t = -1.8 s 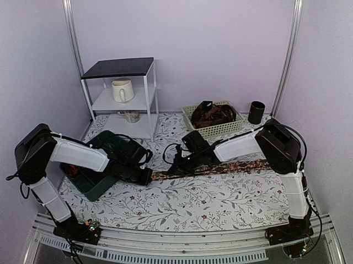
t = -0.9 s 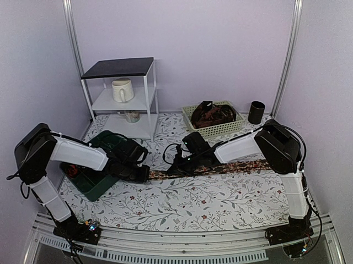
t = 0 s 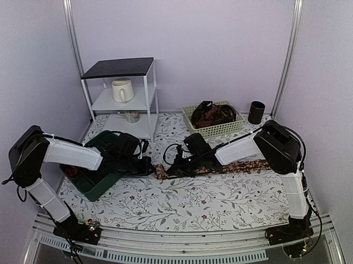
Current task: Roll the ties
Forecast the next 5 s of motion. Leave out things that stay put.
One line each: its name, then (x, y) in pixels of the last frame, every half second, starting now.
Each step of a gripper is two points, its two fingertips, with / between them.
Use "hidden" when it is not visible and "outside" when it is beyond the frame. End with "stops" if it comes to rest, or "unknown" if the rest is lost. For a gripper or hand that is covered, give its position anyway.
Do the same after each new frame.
robot's left gripper: (154, 170)/(155, 170) (145, 180)/(145, 180) (153, 174)/(153, 174) (161, 171)/(161, 171) (165, 172)/(165, 172) stops
robot's right gripper: (168, 173)/(168, 173) (168, 173)/(168, 173) (168, 174)/(169, 174) (168, 176)/(168, 176) (168, 175)/(169, 176) (172, 172)/(176, 174) (169, 172)/(170, 172) (178, 171)/(182, 172) (178, 167)/(183, 169) (174, 173)/(178, 174) (176, 174)/(176, 174)

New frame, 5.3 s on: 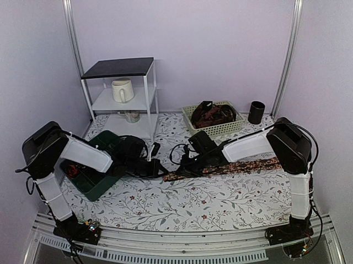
robot's left gripper: (168, 173)/(168, 173) (167, 177)/(167, 177) (159, 176)/(160, 176) (165, 176)/(166, 176) (158, 177)/(164, 178) (160, 168)/(167, 178) (164, 170)/(169, 184) (168, 172)/(171, 184) (166, 173)/(168, 183) (159, 181)/(159, 181) (165, 179)/(166, 180)

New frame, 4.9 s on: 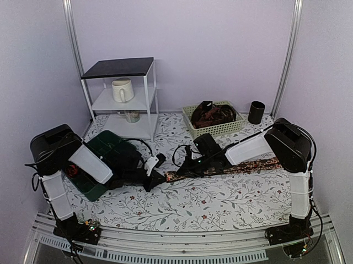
robot's left gripper: (165, 180)/(165, 180) (163, 177)/(163, 177) (170, 176)/(170, 176) (172, 173)/(172, 173) (169, 174)/(169, 174) (169, 173)/(169, 173) (169, 174)/(169, 174) (169, 174)/(169, 174) (159, 176)/(159, 176) (165, 176)/(165, 176) (166, 177)/(166, 177)

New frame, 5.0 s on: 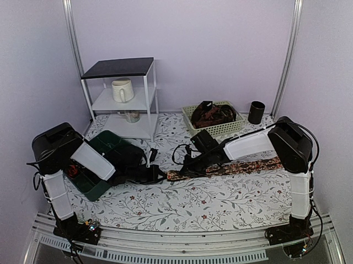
robot's left gripper: (166, 177)/(166, 177) (170, 179)/(171, 179) (175, 175)/(175, 175) (176, 175)/(176, 175) (177, 176)/(177, 176) (177, 175)/(178, 175) (179, 173)/(180, 173) (184, 174)/(184, 174) (184, 175)/(185, 175) (177, 174)/(178, 174) (176, 176)/(176, 176)
robot's right gripper: (180, 174)/(181, 174) (180, 174)/(181, 174) (181, 175)/(182, 175) (182, 175)/(182, 175) (183, 176)/(183, 176) (185, 175)/(185, 175) (191, 170)/(194, 171) (190, 167)/(195, 169) (189, 171)/(192, 172) stops

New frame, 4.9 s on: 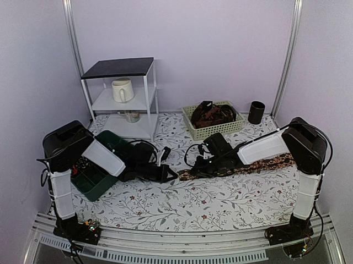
robot's left gripper: (176, 176)/(176, 176) (179, 175)/(179, 175) (176, 176)/(176, 176) (180, 178)/(180, 177) (182, 177)/(182, 177) (184, 174)/(184, 174) (183, 171)/(183, 171) (183, 170)/(183, 170) (185, 170)/(185, 170) (186, 168)/(187, 168) (189, 167)/(189, 167)

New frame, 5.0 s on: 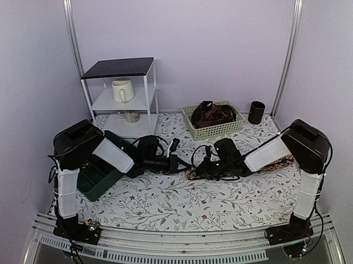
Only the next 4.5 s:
robot's left gripper: (190, 167)/(190, 167) (192, 168)/(192, 168) (194, 169)/(194, 169) (193, 170)/(193, 170) (176, 168)/(176, 168) (173, 176)/(174, 176) (178, 180)/(178, 180) (181, 180)/(181, 180) (186, 176)/(186, 175) (188, 174)/(188, 174)
robot's right gripper: (194, 172)/(195, 173) (199, 170)/(202, 172) (198, 167)/(204, 171) (197, 172)/(199, 173) (189, 175)/(191, 176) (190, 176)/(193, 178) (191, 176)/(194, 178) (192, 176)/(195, 178) (195, 175)/(199, 177) (198, 175)/(200, 176)

